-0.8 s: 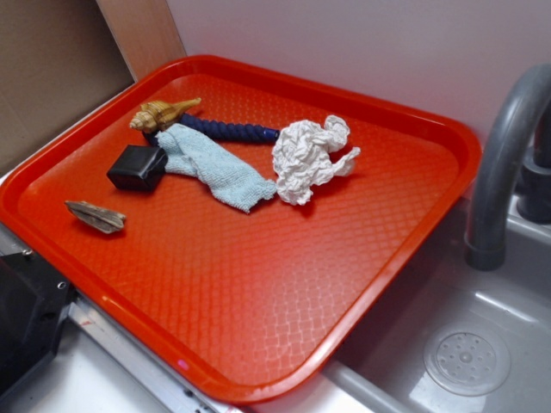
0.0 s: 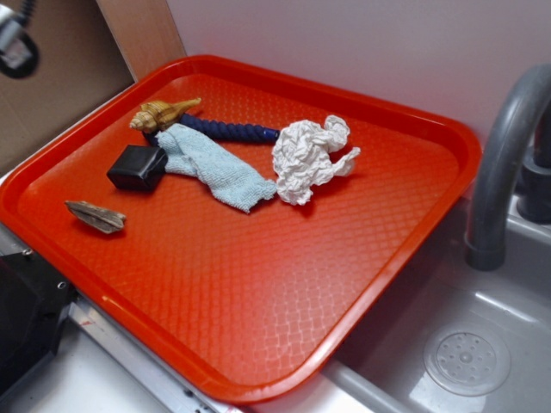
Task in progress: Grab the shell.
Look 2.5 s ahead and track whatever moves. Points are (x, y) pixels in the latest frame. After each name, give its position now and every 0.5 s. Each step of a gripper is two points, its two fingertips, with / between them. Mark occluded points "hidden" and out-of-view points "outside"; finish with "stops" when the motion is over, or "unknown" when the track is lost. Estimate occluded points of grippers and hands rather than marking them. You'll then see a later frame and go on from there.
tan spiral seashell: (162, 114) (162, 114) (162, 114) (162, 113) (164, 108) (124, 69)
robot's right gripper: outside/(33, 53) (81, 67)/(122, 82) (111, 88)/(149, 103) (136, 106)/(171, 121) (149, 111)/(177, 127) (94, 58)/(125, 75)

